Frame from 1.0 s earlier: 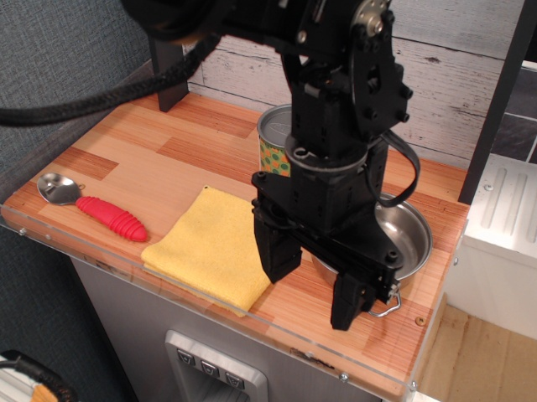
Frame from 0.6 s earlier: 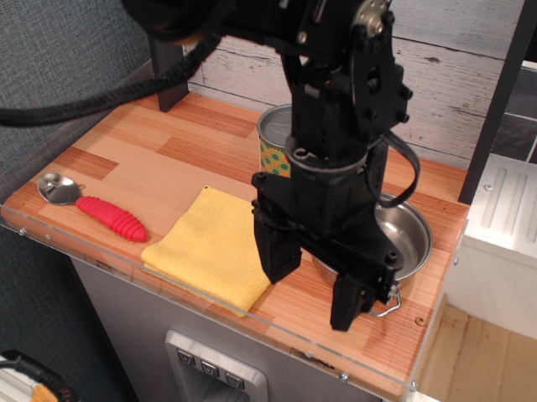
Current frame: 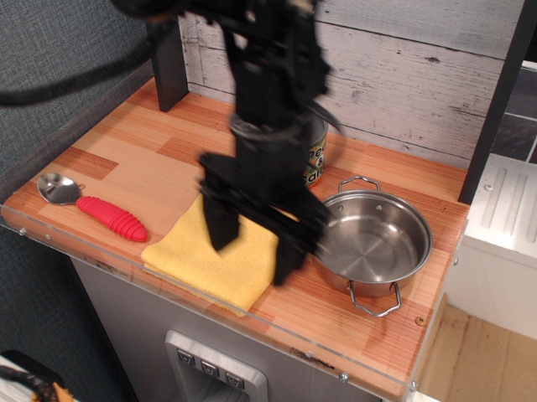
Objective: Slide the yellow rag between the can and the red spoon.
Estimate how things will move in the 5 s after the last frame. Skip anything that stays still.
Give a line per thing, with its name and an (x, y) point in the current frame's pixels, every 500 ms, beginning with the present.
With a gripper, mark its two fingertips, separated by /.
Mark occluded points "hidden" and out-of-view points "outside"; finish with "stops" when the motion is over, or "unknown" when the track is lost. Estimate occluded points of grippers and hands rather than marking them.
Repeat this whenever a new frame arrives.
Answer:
yellow rag: (223, 247) (223, 247) (223, 247) (223, 247) (225, 244) (229, 240) (230, 231) (223, 219) (216, 206) (206, 191) (195, 176)
peas and carrots can: (293, 147) (293, 147) (293, 147) (293, 147) (293, 147) (293, 147) (293, 147) (293, 147) (293, 147) (294, 142) (295, 137)
black robot gripper: (222, 245)/(283, 281) (188, 220)/(237, 240) (205, 236)/(225, 245) (218, 250)/(227, 253) (223, 248)/(230, 252) (229, 241)/(234, 247) (228, 231)/(232, 237) (218, 217)/(222, 223) (208, 203)/(211, 209) (198, 188)/(201, 194) (188, 174)/(191, 179)

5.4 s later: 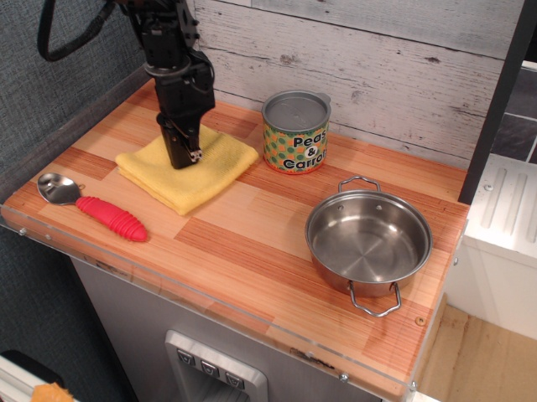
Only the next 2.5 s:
yellow rag: (187, 164) (181, 156) (175, 153) stops
black robot gripper: (180, 162)/(183, 168) (175, 154)/(178, 159) (168, 150)/(172, 155) (158, 146)/(169, 151) (147, 117)/(177, 131) (164, 109)/(210, 127)

